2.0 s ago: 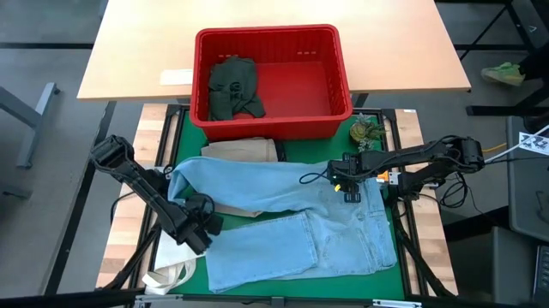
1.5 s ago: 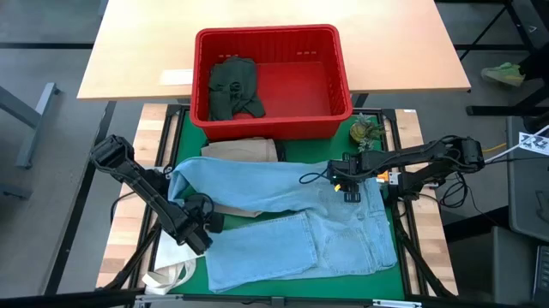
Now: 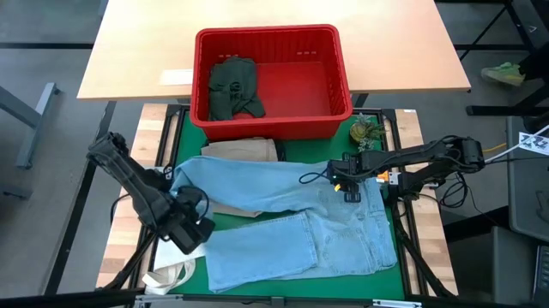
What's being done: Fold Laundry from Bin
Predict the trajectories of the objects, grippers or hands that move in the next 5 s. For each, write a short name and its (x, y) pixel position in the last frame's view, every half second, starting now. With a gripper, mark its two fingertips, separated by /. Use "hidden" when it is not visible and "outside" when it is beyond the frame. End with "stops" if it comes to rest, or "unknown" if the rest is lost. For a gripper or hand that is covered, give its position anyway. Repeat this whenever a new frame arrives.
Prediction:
left gripper: (184, 201)/(186, 198) (192, 187)/(194, 184) (200, 155)/(200, 151) (184, 121)/(183, 117) (178, 130)/(177, 126) (177, 166)/(177, 163) (185, 185)/(187, 181) (218, 192)/(219, 189) (250, 192)/(251, 189) (260, 188)/(262, 185) (259, 190)/(261, 186)
right gripper: (336, 185)/(336, 167) (320, 181)/(320, 160) (293, 171)/(295, 152) (280, 163)/(280, 148) (279, 159)/(280, 144) (280, 164)/(280, 149) (275, 171)/(275, 156) (267, 183)/(266, 170) (270, 190)/(268, 177) stops

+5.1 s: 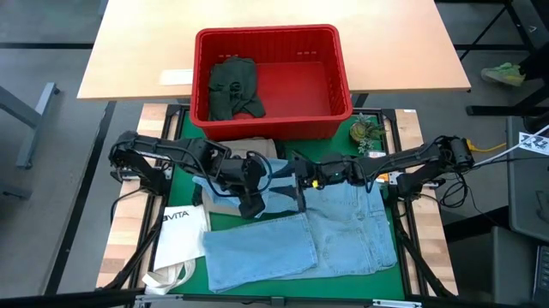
left gripper: (259, 190)/(261, 187) (261, 190)/(262, 187) (265, 190)/(267, 187) (257, 194)/(262, 178) (233, 195)/(239, 175) (214, 191)/(222, 163) (202, 184)/(204, 161) (202, 179)/(203, 162) (206, 172)/(207, 160) (209, 166)/(209, 163) (208, 167)/(208, 163)
right gripper: (269, 189)/(267, 177) (270, 198)/(268, 186) (271, 191)/(268, 180) (274, 187)/(273, 182) (274, 187)/(273, 183) (277, 189)/(276, 186) stops

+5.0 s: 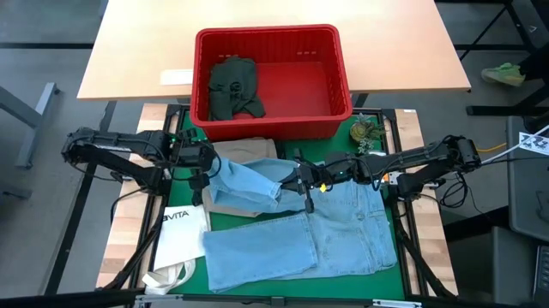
light blue jeans: (298, 221) (296, 223) (294, 222) (294, 220) (293, 218) (293, 218) (293, 218) (292, 218) (290, 222) (289, 226) (289, 227)
left gripper: (208, 167)/(208, 163) (202, 177)/(202, 174) (199, 170)/(199, 167) (206, 161)/(206, 157) (204, 174)/(207, 157) (201, 198)/(210, 179) (203, 198)/(212, 182) (201, 195)/(206, 188) (194, 202)/(197, 199) (193, 211)/(195, 208) (193, 217)/(203, 203)
right gripper: (280, 187)/(280, 183) (280, 188)/(279, 185) (286, 169)/(286, 165) (290, 166)/(290, 163) (290, 166)/(290, 163) (290, 167)/(290, 163) (290, 167)/(290, 163) (290, 167)/(290, 164) (289, 173)/(289, 169) (290, 179)/(290, 175) (291, 181)/(291, 177)

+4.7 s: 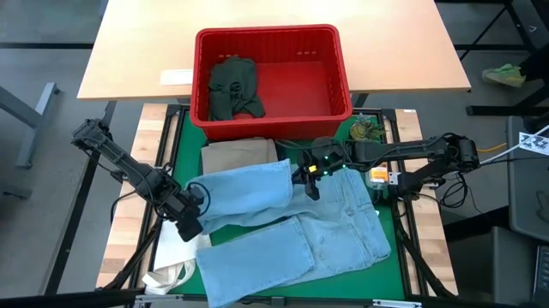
left gripper: (194, 213)/(196, 210) (192, 217)/(205, 199) (189, 212)/(204, 192) (191, 210)/(206, 189) (197, 207)/(202, 200) (194, 198)/(197, 195) (197, 188)/(199, 184) (199, 181)/(201, 177) stops
right gripper: (291, 181)/(291, 177) (291, 181)/(291, 177) (291, 181)/(291, 177) (291, 181)/(291, 177) (291, 181)/(291, 177) (289, 181)/(289, 178) (290, 173)/(290, 170) (289, 171)/(289, 168) (289, 174)/(289, 163) (290, 176)/(288, 159) (290, 193)/(285, 180)

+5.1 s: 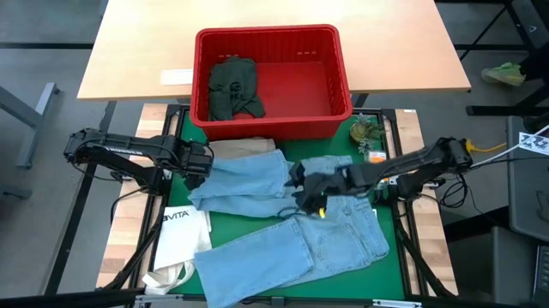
left gripper: (197, 179)/(199, 175) (197, 179)/(199, 175) (197, 179)/(199, 175) (197, 179)/(199, 175) (197, 179)/(200, 172) (197, 178)/(201, 163) (195, 186)/(203, 168) (192, 202)/(203, 184) (191, 207)/(201, 194) (194, 204)/(199, 198) (192, 205)/(195, 203)
right gripper: (290, 196)/(284, 184) (284, 209)/(280, 194) (281, 203)/(279, 199) (275, 209)/(273, 206) (277, 213)/(275, 210) (277, 213)/(275, 210) (277, 213)/(275, 210) (277, 213)/(275, 210) (277, 213)/(275, 210) (277, 213)/(275, 210) (276, 219)/(275, 209)

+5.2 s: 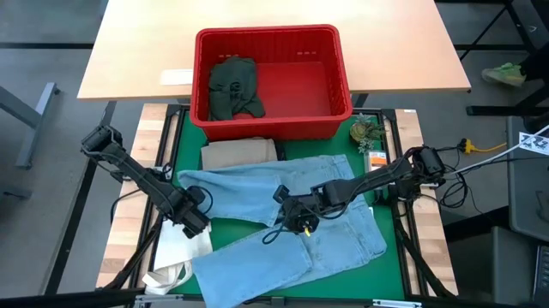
right gripper: (275, 222)/(275, 209) (274, 208)/(274, 193) (272, 194)/(273, 177) (268, 190)/(270, 171) (263, 197)/(266, 177) (266, 188)/(267, 185) (269, 181)/(269, 178) (270, 179)/(271, 170) (272, 176)/(273, 162) (278, 191)/(275, 173) (282, 204)/(275, 184)

